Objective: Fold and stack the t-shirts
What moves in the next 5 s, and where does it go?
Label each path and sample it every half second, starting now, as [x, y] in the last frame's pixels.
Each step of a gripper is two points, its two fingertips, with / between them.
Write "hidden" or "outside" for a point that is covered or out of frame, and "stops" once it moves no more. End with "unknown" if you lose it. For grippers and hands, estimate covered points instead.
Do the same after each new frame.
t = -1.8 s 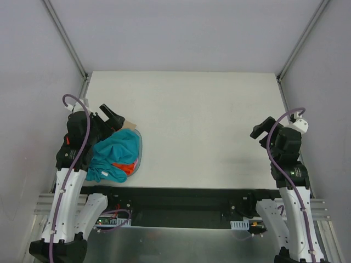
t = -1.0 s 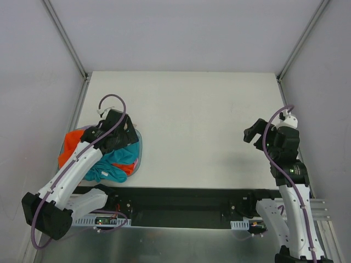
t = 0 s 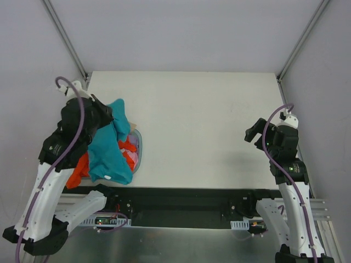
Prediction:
teal t-shirt: [109, 145] [152, 142] [195, 139] [207, 139] [207, 139] [207, 139] [203, 134] [198, 129] [190, 131] [197, 121] [201, 117]
robot's left gripper: [110, 108]/[111, 108] [164, 48]/[165, 48] [186, 78]/[203, 79] [152, 124]/[171, 123] [163, 119]/[177, 116] [177, 120]/[178, 120] [163, 110]/[164, 110] [130, 91]/[131, 91] [151, 57]/[152, 57] [161, 89]/[177, 88] [159, 109]/[177, 109]
robot's right gripper: [247, 131]/[266, 139] [253, 131]/[271, 141] [251, 131]/[269, 141] [245, 132]/[263, 141] [239, 141]/[257, 149] [234, 138]/[248, 145] [239, 127]/[239, 127] [270, 122]/[270, 122] [267, 123]/[267, 123] [250, 126]/[268, 134] [251, 130]/[270, 140]

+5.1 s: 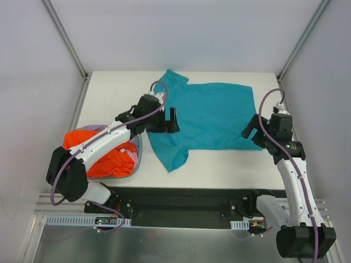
teal t-shirt: [202, 117] [202, 117] [202, 117] [202, 117] [202, 117] [201, 118] [200, 120] [196, 123] stops
robot's left gripper: [161, 129]/[179, 129] [162, 134]/[179, 131] [166, 131]/[182, 126] [165, 133]/[181, 128] [165, 133]/[180, 128] [164, 134]/[179, 128] [163, 135]/[178, 130] [163, 139]/[179, 137] [162, 159]/[180, 159] [160, 183]/[169, 182] [165, 181]/[166, 181]
robot's right gripper: [243, 132]/[260, 141] [196, 153]/[208, 154] [183, 149]/[187, 149] [185, 154]/[190, 154] [188, 155]/[191, 155] [192, 159]/[192, 159] [194, 164]/[195, 163] [187, 149]/[205, 148] [234, 138]/[253, 146] [236, 140]/[255, 147] [240, 142]/[259, 150]

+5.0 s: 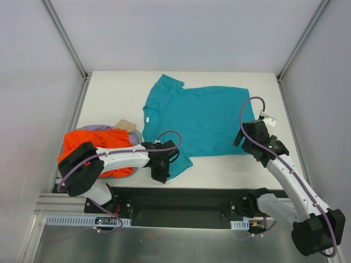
teal t-shirt: [196, 123] [196, 123] [196, 123] [197, 125] [199, 128] [200, 129] [200, 129] [200, 129] [200, 129] [200, 128] [201, 125]
robot's left gripper: [165, 182]/[165, 182] [170, 176]/[170, 176] [170, 175]/[170, 175] [168, 178]/[168, 178] [168, 188]/[168, 188] [176, 163]/[177, 163] [160, 182]/[166, 182] [161, 184]/[163, 184] [164, 181]/[164, 181] [166, 170]/[166, 170] [169, 140]/[169, 140]
robot's right gripper: [239, 142]/[258, 150] [255, 148]/[267, 160] [253, 148]/[260, 155] [257, 151]/[257, 152] [259, 162]/[259, 162] [258, 156]/[258, 156] [257, 156]/[257, 156] [257, 156]/[257, 156] [257, 156]/[257, 156] [256, 156]/[256, 156] [257, 151]/[257, 151]

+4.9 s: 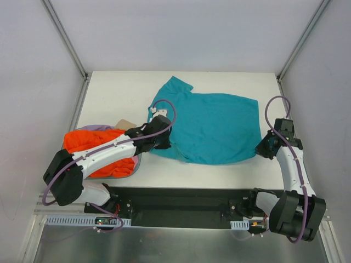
teal t-shirt: [201, 126] [202, 120] [203, 116] [203, 115] [203, 115] [203, 125] [203, 141] [204, 154] stops
robot's left gripper: [169, 143]/[169, 143] [169, 118]/[170, 119] [173, 103]/[173, 103] [166, 93]/[183, 94] [170, 105]/[185, 104] [170, 121]/[185, 118] [167, 151]/[184, 149] [164, 158]/[181, 155] [164, 118]/[182, 115] [163, 108]/[177, 107] [167, 112]/[173, 112]
robot's right gripper: [257, 152]/[257, 152] [259, 142]/[259, 142] [259, 132]/[259, 132] [255, 113]/[269, 124] [242, 120]/[257, 130] [237, 128]/[250, 138] [240, 145]/[253, 157] [246, 158]/[257, 173] [259, 148]/[272, 164] [265, 143]/[278, 159] [264, 145]/[278, 160]

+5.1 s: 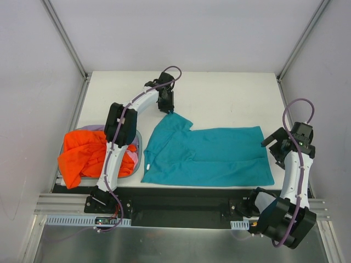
teal t-shirt: [205, 155] [205, 155] [205, 155] [205, 155] [205, 155] [206, 156] [207, 160] [207, 163] [208, 163] [208, 164] [210, 156]
robot's left gripper: [170, 113]/[173, 112] [171, 113]/[172, 113] [175, 109]/[176, 109] [174, 117]/[174, 117] [174, 115]/[174, 115] [175, 120]/[175, 120] [169, 137]/[170, 137] [162, 148]/[162, 148] [160, 155]/[161, 155] [156, 161]/[172, 163] [164, 163]/[180, 164]
robot's right gripper: [263, 146]/[277, 162] [260, 145]/[273, 160] [258, 124]/[273, 135] [255, 124]/[265, 130] [257, 127]/[260, 129] [256, 131]/[256, 131] [260, 139]/[260, 139] [266, 144]/[266, 144] [267, 149]/[268, 149] [258, 148]/[276, 158] [237, 145]/[253, 154]

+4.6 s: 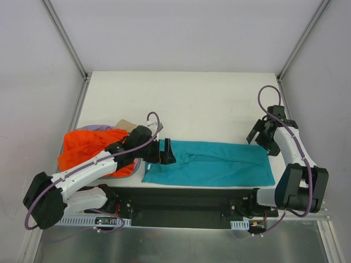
teal t-shirt: [208, 164] [211, 153] [213, 143] [204, 142] [196, 141] [196, 136] stops
robot's left gripper: [160, 158]/[176, 160] [166, 158]/[183, 158] [176, 119]/[190, 115] [189, 100]/[200, 92] [194, 93]/[203, 84] [192, 90]/[202, 82] [191, 88]/[203, 83] [173, 163]/[190, 163] [167, 180]/[184, 179] [174, 183]/[182, 182] [178, 184]/[179, 184]
robot's right gripper: [250, 143]/[268, 153] [235, 147]/[251, 156] [235, 145]/[250, 155] [221, 153]/[236, 161] [187, 181]/[204, 179] [198, 164]/[216, 165] [210, 167]/[228, 170] [210, 177]/[228, 179] [213, 180]/[222, 181] [215, 182]/[221, 183] [218, 184]/[220, 185]

